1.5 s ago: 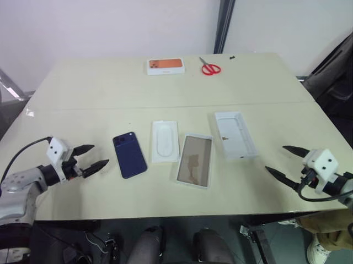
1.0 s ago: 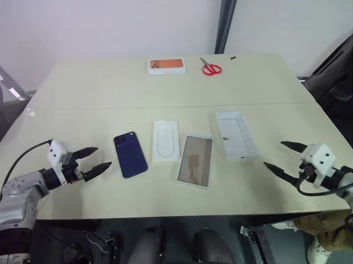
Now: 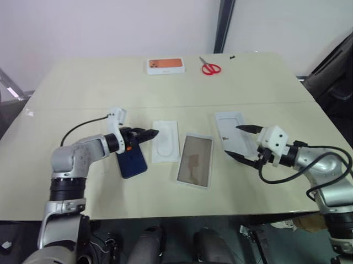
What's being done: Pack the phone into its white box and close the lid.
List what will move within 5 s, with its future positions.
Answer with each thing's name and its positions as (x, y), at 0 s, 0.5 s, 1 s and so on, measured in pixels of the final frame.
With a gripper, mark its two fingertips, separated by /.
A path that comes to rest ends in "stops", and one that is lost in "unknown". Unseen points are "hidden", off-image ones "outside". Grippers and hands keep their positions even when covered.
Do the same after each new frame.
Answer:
white insert tray: (165, 141) (167, 141) (168, 140) (169, 139) (164, 129) (167, 127) (170, 125) (178, 124) (181, 131) (183, 135) (181, 138)
white box base with brown interior: (196, 161) (196, 161) (196, 161) (196, 161) (196, 161) (195, 159) (190, 149) (185, 139) (184, 139) stops
left gripper: (149, 131)/(159, 131) (153, 136)/(161, 136) (157, 141)/(162, 140) (161, 145)/(163, 143) (155, 135)/(158, 133) (158, 133)/(160, 131) (161, 131)/(163, 129) (168, 130)/(171, 128) (171, 136)/(174, 134) (175, 133)/(179, 131) (173, 125)/(179, 122)
right gripper: (236, 127)/(224, 150) (235, 127)/(223, 151) (235, 128)/(223, 151) (234, 128)/(222, 151) (206, 155)/(200, 180) (191, 172)/(190, 194) (187, 169)/(187, 173) (187, 151)/(185, 162) (212, 139)/(207, 157) (212, 130)/(205, 148) (207, 117)/(198, 133)

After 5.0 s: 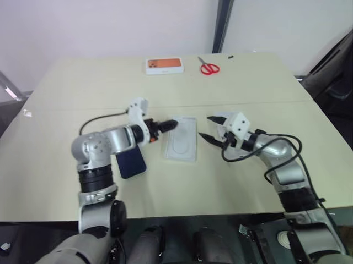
dark blue phone: (130, 155) (129, 155) (127, 156) (127, 156) (127, 156) (131, 155) (131, 151) (130, 152) (132, 150) (138, 139) (142, 137)
left gripper: (173, 125)/(179, 122) (152, 129)/(158, 125) (131, 133)/(137, 129) (110, 146)/(120, 140) (115, 154)/(122, 149) (121, 153)/(128, 147) (132, 152)/(138, 145) (131, 154)/(135, 152) (133, 156)/(136, 153) (140, 145)/(143, 142) (145, 143)/(147, 141)
right gripper: (207, 117)/(198, 133) (193, 118)/(188, 127) (180, 118)/(179, 122) (157, 129)/(157, 130) (138, 145)/(138, 147) (138, 148)/(138, 150) (140, 149)/(140, 151) (140, 150)/(140, 152) (147, 145)/(146, 147) (172, 147)/(170, 160) (175, 159)/(175, 161)

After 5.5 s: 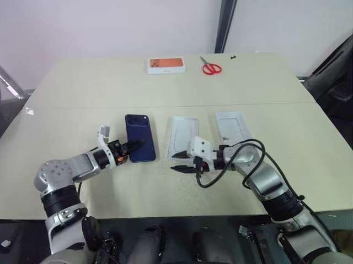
dark blue phone: (140, 138) (142, 139) (143, 137) (144, 136) (146, 133) (175, 144) (168, 143) (168, 145) (173, 146) (173, 146) (176, 146)
white insert tray: (184, 138) (184, 138) (180, 142) (176, 147) (175, 151) (174, 152) (175, 152) (175, 152) (179, 153) stops
white box base with brown interior: (183, 139) (183, 139) (180, 143) (176, 148) (175, 152) (174, 153) (175, 153) (175, 153) (179, 154) stops
left gripper: (142, 144)/(145, 142) (145, 144)/(147, 142) (145, 143)/(148, 140) (146, 141)/(149, 139) (148, 139)/(151, 136) (174, 150)/(178, 147) (168, 147)/(171, 145) (167, 147)/(173, 141) (170, 151)/(178, 145) (166, 151)/(173, 145) (166, 154)/(170, 150)
right gripper: (171, 157)/(170, 168) (178, 153)/(176, 168) (176, 160)/(174, 169) (173, 168)/(173, 171) (173, 161)/(171, 178) (205, 145)/(201, 161) (207, 142)/(203, 156) (206, 140)/(201, 155) (204, 141)/(199, 156) stops

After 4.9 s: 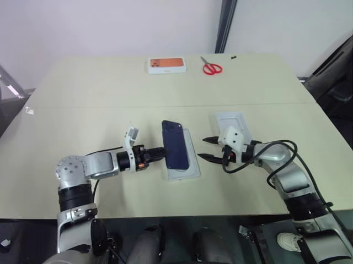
dark blue phone: (175, 145) (176, 147) (177, 146) (178, 149) (179, 152) (181, 154) (183, 154) (186, 153) (195, 150) (203, 149) (211, 149)
white box base with brown interior: (180, 154) (181, 155) (184, 155) (184, 155) (184, 155) (184, 155) (184, 155) (187, 154) (196, 150) (204, 150) (211, 149)
white box lid with blue phone picture: (236, 135) (236, 135) (236, 135) (236, 135) (236, 135) (236, 135) (237, 135) (239, 134) (242, 132) (244, 131) (246, 130)
left gripper: (166, 153)/(170, 150) (166, 155)/(169, 153) (167, 156)/(170, 154) (169, 158)/(174, 154) (172, 160)/(178, 154) (173, 158)/(180, 152) (157, 152)/(161, 149) (161, 150)/(163, 149) (177, 149)/(180, 147) (185, 148)/(188, 147) (193, 148)/(195, 146)
right gripper: (202, 140)/(197, 155) (202, 139)/(197, 154) (202, 139)/(197, 153) (203, 139)/(198, 154) (204, 140)/(199, 154) (204, 140)/(199, 155) (204, 142)/(202, 149) (203, 144)/(202, 146) (208, 143)/(207, 145) (216, 143)/(216, 145) (224, 143)/(224, 145)

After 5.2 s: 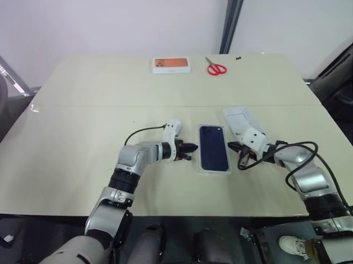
white box lid with blue phone picture: (247, 129) (247, 129) (247, 129) (244, 129) (241, 129) (237, 129) (214, 114) (186, 97) (183, 124) (181, 141) (191, 143)
left gripper: (196, 147)/(199, 146) (193, 146)/(195, 145) (172, 124)/(185, 133) (170, 127)/(180, 142) (168, 133)/(175, 152) (166, 139)/(170, 162) (163, 131)/(170, 152) (159, 121)/(169, 139) (162, 129)/(168, 139) (165, 141)/(167, 140) (180, 142)/(183, 142)
right gripper: (228, 144)/(227, 145) (227, 142)/(227, 143) (244, 120)/(229, 135) (240, 127)/(228, 139) (238, 133)/(231, 141) (236, 138)/(234, 143) (215, 131)/(212, 132) (189, 119)/(187, 118) (185, 142)/(183, 140) (183, 156)/(180, 154) (202, 147)/(196, 149)

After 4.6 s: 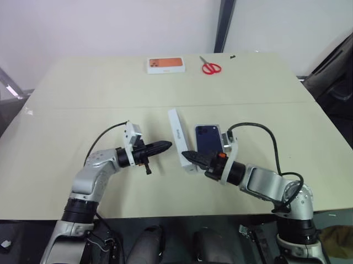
white box lid with blue phone picture: (183, 141) (194, 143) (205, 145) (208, 146) (210, 145) (212, 145) (212, 145) (212, 146) (213, 147) stops
left gripper: (170, 144)/(173, 144) (183, 142)/(185, 141) (195, 139)/(198, 139) (187, 143)/(189, 143) (188, 145)/(190, 145) (192, 145)/(194, 144) (192, 144)/(194, 143) (189, 135)/(191, 134) (197, 133)/(200, 132) (202, 139)/(205, 138) (204, 138)/(206, 138)
right gripper: (184, 155)/(181, 152) (206, 145)/(200, 148) (228, 135)/(219, 143) (228, 136)/(225, 140) (226, 136)/(226, 138) (226, 138)/(225, 140) (228, 140)/(227, 142) (228, 131)/(227, 133) (221, 130)/(220, 132) (217, 142)/(216, 144) (221, 142)/(221, 143)

